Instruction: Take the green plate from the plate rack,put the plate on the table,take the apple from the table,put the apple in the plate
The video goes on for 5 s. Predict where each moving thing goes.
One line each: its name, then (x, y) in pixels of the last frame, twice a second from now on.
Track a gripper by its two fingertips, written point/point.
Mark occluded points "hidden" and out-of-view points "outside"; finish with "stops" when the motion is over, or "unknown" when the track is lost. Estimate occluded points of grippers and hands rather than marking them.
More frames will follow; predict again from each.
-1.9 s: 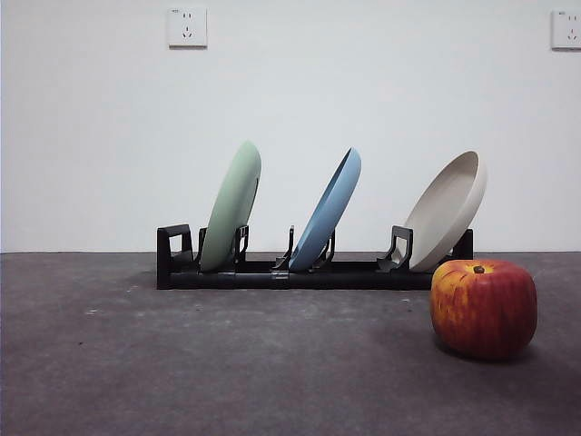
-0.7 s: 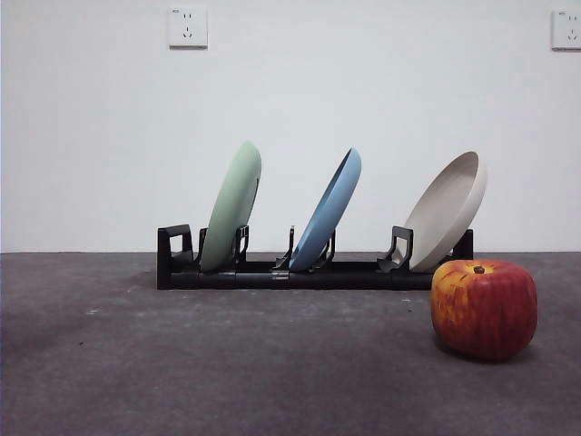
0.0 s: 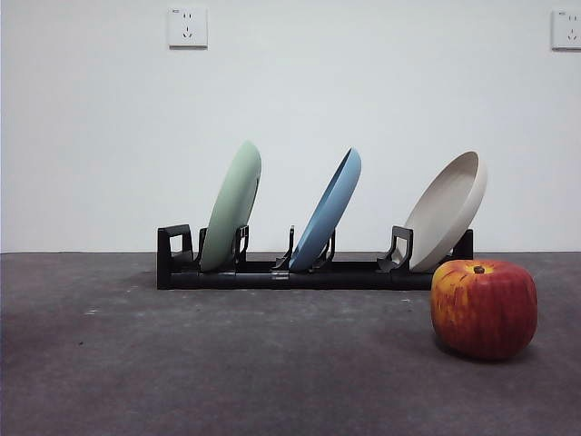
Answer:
green plate: (231, 206) (231, 206) (231, 206) (231, 206) (231, 206) (231, 206) (231, 190) (224, 89) (224, 69) (247, 241) (261, 314)
left gripper: outside outside (140, 37)/(182, 0) (216, 137)/(265, 114) (227, 183)/(271, 167) (238, 177)/(259, 172) (243, 150)/(249, 152) (232, 51)/(240, 53) outside (255, 240)/(258, 257) (258, 314)/(261, 339)

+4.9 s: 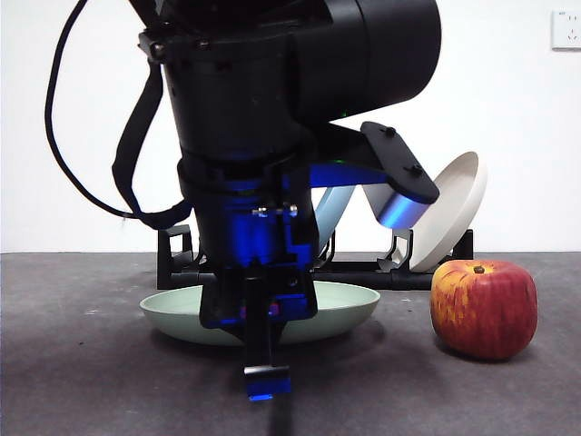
red apple: (484, 309) (484, 309) (484, 309) (484, 309) (484, 309) (469, 255) (375, 186) (302, 265) (292, 288) (289, 288) (287, 288)
left gripper: (259, 316)/(261, 338) (255, 298)/(263, 350) outside outside outside outside outside outside outside outside outside
right gripper: outside outside (508, 74)/(579, 91) (445, 233)/(523, 237) (427, 318)/(511, 306) (420, 270)/(497, 256) (334, 195)/(404, 190) (264, 281)/(333, 268) (255, 306)/(324, 290) (295, 189)/(373, 198) outside

